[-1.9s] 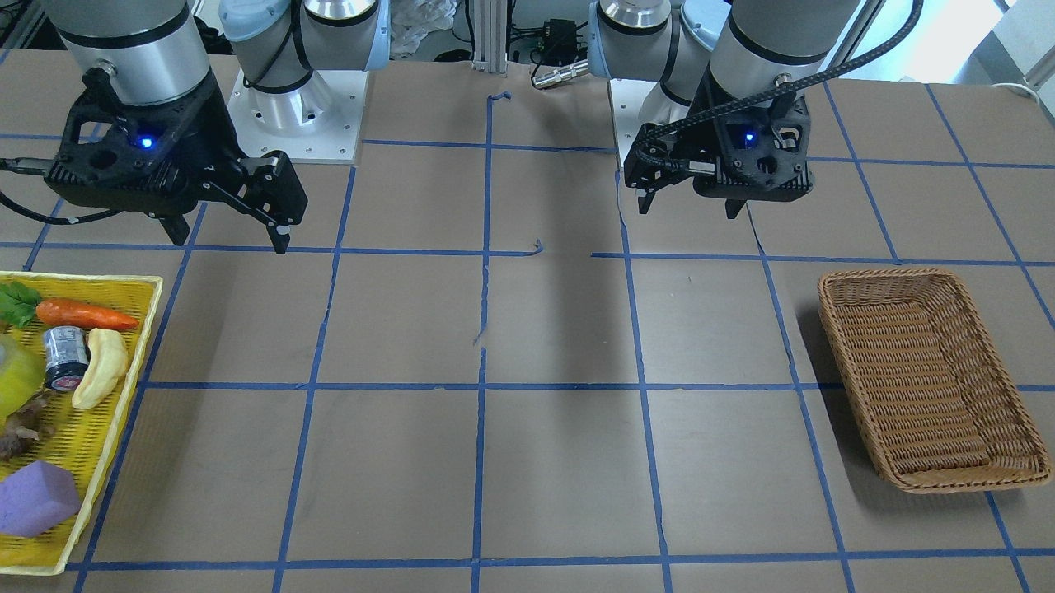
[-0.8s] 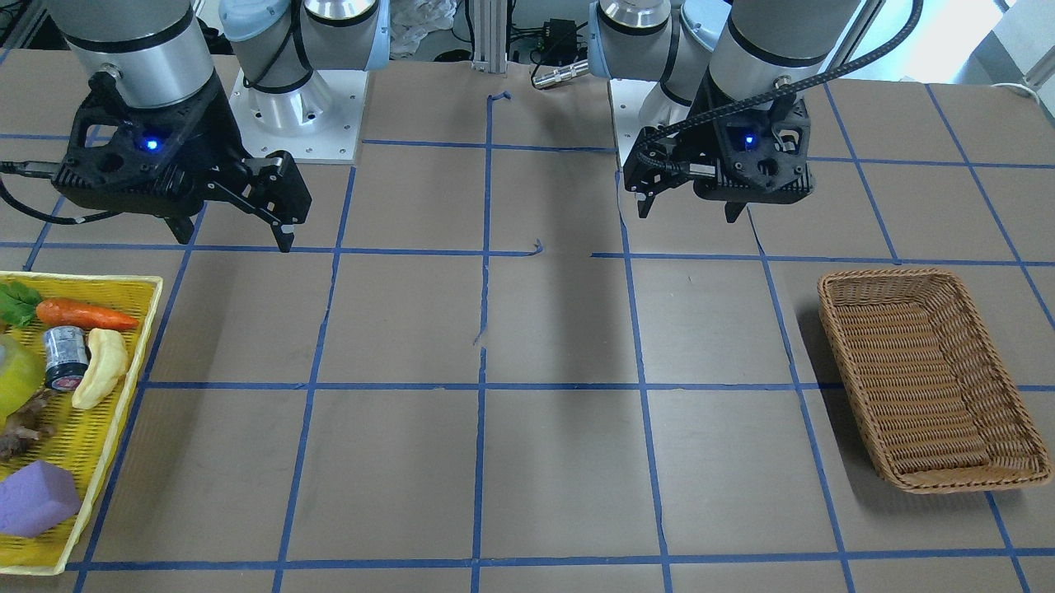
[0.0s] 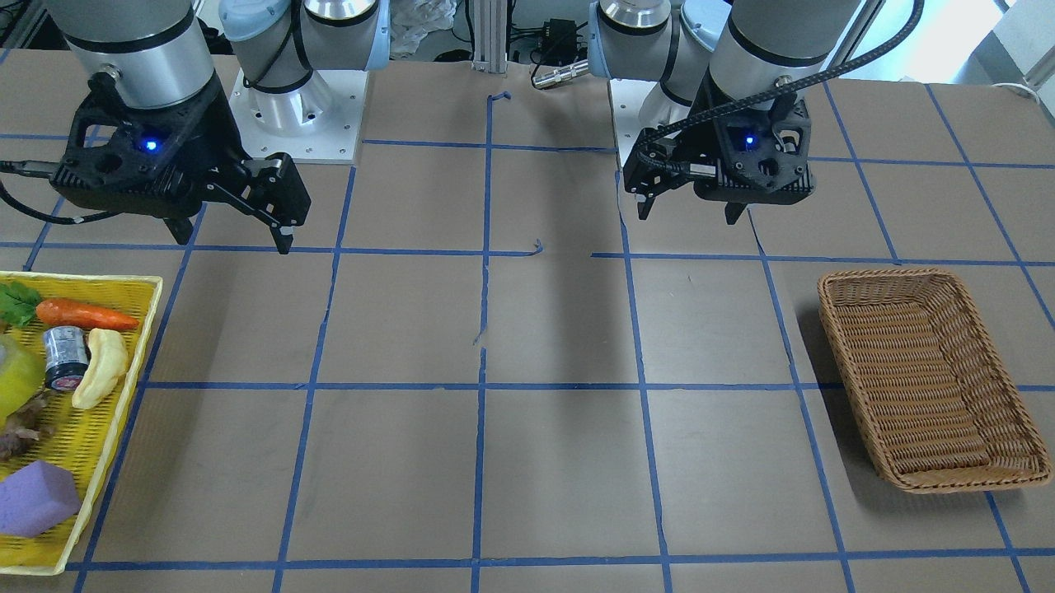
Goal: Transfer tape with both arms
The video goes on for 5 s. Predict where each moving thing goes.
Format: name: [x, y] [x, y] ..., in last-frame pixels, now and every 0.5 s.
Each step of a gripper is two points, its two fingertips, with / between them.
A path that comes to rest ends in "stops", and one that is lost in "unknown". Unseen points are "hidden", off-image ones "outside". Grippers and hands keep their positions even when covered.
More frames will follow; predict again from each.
yellow tape roll: [5, 379] [5, 379] [5, 379] [5, 379] [5, 379] [5, 379] [5, 379] hidden hidden [69, 441] [232, 460]
robot's right gripper: [283, 247]/[190, 238] [281, 249]/[187, 239] [138, 272]/[40, 264] outside outside [19, 372]/outside [34, 376]/[9, 380] outside [7, 382]/outside [197, 456]/[178, 457] [407, 512]/[391, 511]

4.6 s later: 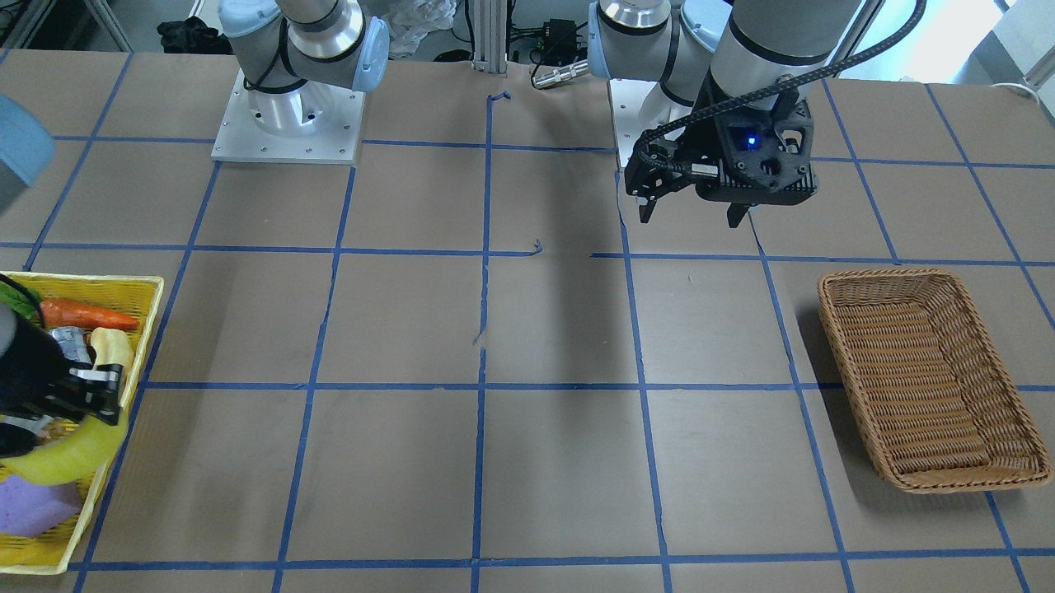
yellow tape roll: [69, 441] [268, 464] [457, 486] [470, 492] [475, 492] [475, 488] [475, 488] [475, 488] [484, 486] [526, 480] [568, 475]
robot's left gripper: [727, 221]/[646, 217] [727, 222]/[646, 217] [727, 222]/[647, 218] [728, 223]/[647, 219] [726, 261]/[644, 258] [666, 362]/[588, 361] [585, 448]/[515, 453] [548, 485]/[483, 495] [530, 487]/[477, 496] [512, 490]/[497, 491] [602, 474]/[586, 475]
robot's right gripper: [237, 473]/[218, 473] [440, 510]/[423, 508] [506, 494]/[491, 492] [525, 484]/[475, 482] [383, 427]/[303, 420] [284, 279]/[202, 268] [282, 238]/[198, 229] stops

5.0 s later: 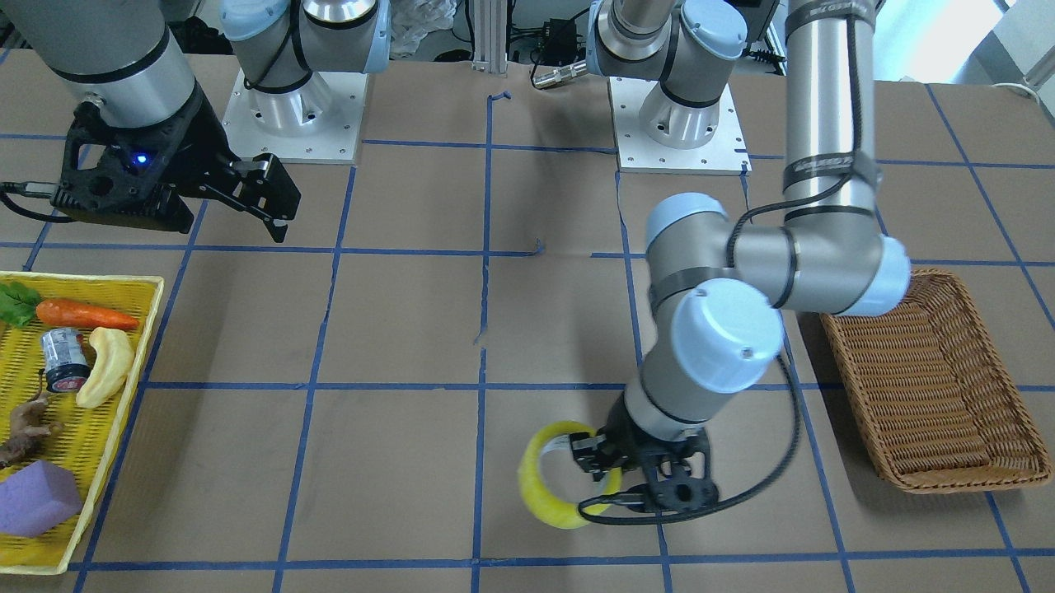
yellow tape roll: [569, 474] [726, 434] [883, 393] [948, 379] [921, 390] stops
robot's left gripper: [606, 473]/[590, 474] [835, 429]/[820, 429] [989, 385]/[974, 383] [976, 381]/[963, 379] [972, 390]/[947, 385] [1037, 394]/[969, 382] [1002, 343]/[920, 334] [818, 273]/[736, 272] [764, 252]/[686, 251] [755, 239]/[679, 238] [755, 236]/[678, 235]

